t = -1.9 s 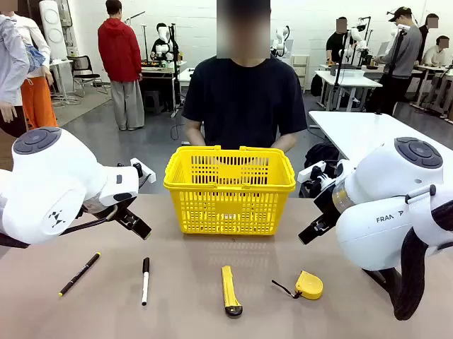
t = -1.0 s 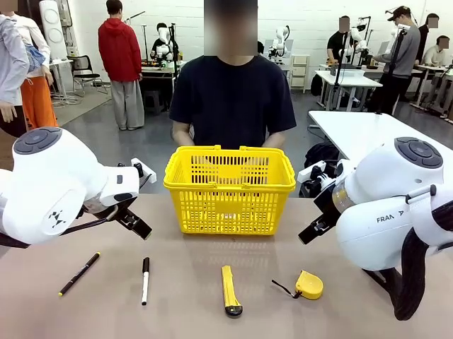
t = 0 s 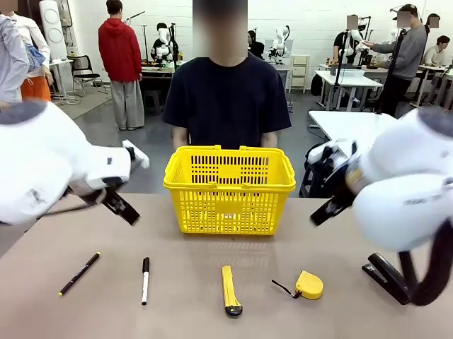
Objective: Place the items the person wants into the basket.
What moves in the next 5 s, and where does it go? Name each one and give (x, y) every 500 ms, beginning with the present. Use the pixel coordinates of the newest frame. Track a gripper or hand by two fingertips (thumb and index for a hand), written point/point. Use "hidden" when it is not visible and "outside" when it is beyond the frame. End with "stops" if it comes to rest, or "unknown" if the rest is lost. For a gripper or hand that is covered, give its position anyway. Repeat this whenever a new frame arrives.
human hand: outside outside outside outside outside outside (206, 162)/(204, 172) (208, 101)/(203, 102) (215, 155)/(213, 172) (214, 177)/(214, 198) (211, 177)/(213, 199)
robot's left gripper: (135, 224)/(113, 206) (76, 172)/(46, 146) (72, 164)/(41, 138) (21, 145)/(20, 134) outside outside outside outside outside outside (23, 123)/(17, 126)
robot's right gripper: (337, 208)/(312, 224) (444, 156)/(404, 180) (452, 148)/(411, 174) outside outside outside outside stops

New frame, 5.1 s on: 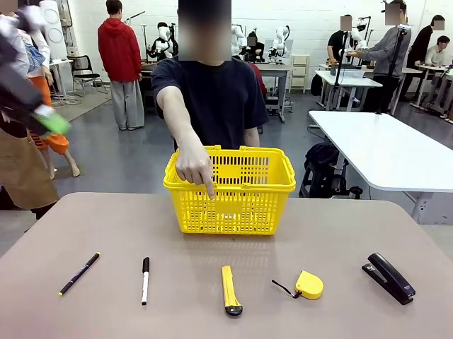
human hand: (210, 177)/(212, 198) (210, 177)/(212, 198) (221, 177)/(221, 200) (225, 180)/(224, 202) (227, 182)/(227, 203) (228, 181)/(227, 203) (227, 173)/(226, 193) (224, 143)/(220, 158) outside outside outside
robot's left gripper: (62, 132)/(48, 135) (172, 202)/(139, 198) (191, 219)/(156, 210) (191, 220)/(156, 211) (224, 239)/(186, 223) (244, 272)/(202, 264) (250, 266)/(211, 269) (249, 279)/(210, 283) (246, 286)/(209, 290) (242, 289)/(219, 292) (242, 291)/(221, 293)

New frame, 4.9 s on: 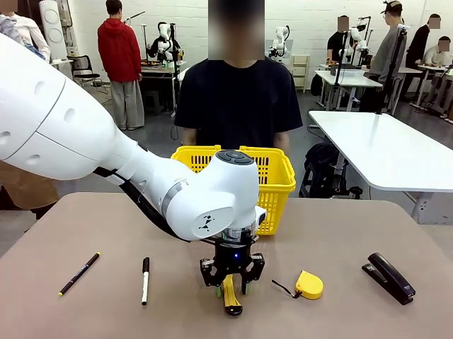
yellow utility knife: (231, 291) (234, 290) (238, 281) (215, 238) (196, 206) (195, 201) (191, 148) (195, 138) (197, 142) (201, 149) (211, 164)
robot's left gripper: (236, 292)/(227, 293) (237, 291)/(227, 292) (244, 284)/(233, 283) (213, 232)/(200, 227) (208, 206)/(196, 201) (204, 199)/(193, 193) (186, 142)/(180, 137) (198, 143)/(192, 139) (197, 145)/(192, 141) (198, 152)/(196, 148) (210, 167)/(208, 163)

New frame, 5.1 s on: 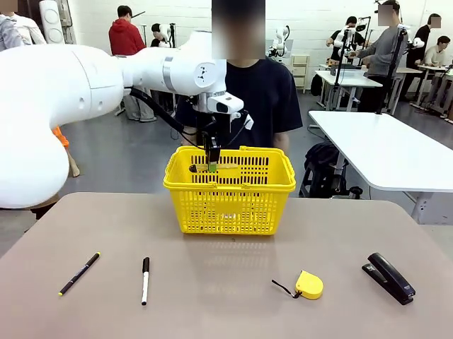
yellow utility knife: (214, 167) (217, 181) (231, 224) stops
robot's left gripper: (211, 170)/(210, 166) (218, 185)/(213, 174) (219, 184)/(215, 175) (219, 182)/(214, 169) (215, 141)/(208, 128) (170, 117)/(157, 101) (126, 170)/(111, 150) (132, 160)/(117, 140) (131, 161)/(117, 141) (127, 155)/(115, 136) outside/(13, 115)

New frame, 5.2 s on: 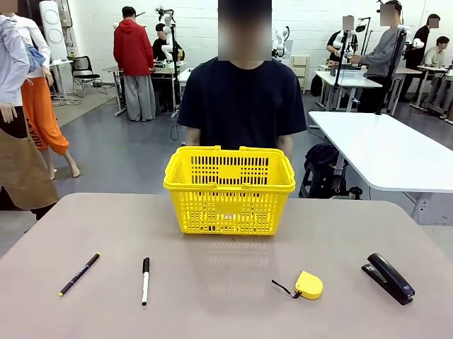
human hand: outside outside (177, 167)/(173, 177) (127, 173)/(114, 181) (104, 184)/(87, 196) (107, 197)/(92, 217) (108, 201)/(93, 223) (109, 197)/(94, 219) (113, 195)/(99, 217) (117, 196)/(104, 218) (119, 196)/(107, 217)
robot's left gripper: outside outside outside outside outside outside outside outside outside (40, 182)/(18, 171) (76, 217)/(46, 208)

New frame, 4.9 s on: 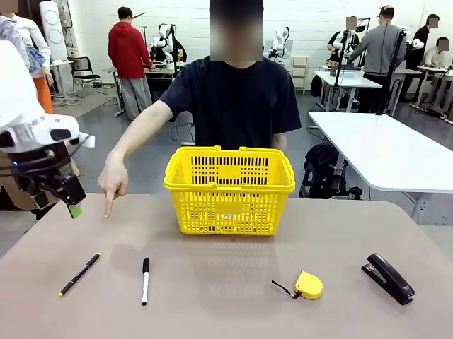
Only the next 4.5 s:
black pen with yellow ends: (79, 274) (79, 274) (79, 274) (79, 274) (79, 274) (79, 274) (79, 274) (80, 275) (76, 265) (67, 245)
human hand: (119, 196)/(106, 218) (121, 195)/(108, 217) (126, 194)/(115, 210) (131, 192)/(122, 202) (168, 175)/(163, 182) outside outside outside outside outside
robot's left gripper: (72, 213)/(42, 204) (79, 218)/(49, 211) (84, 233)/(55, 224) (93, 267)/(67, 255) (99, 267)/(73, 256) (99, 269)/(71, 258) (96, 272)/(75, 263) (88, 272)/(82, 269) (86, 272)/(83, 270) (63, 232)/(60, 230)

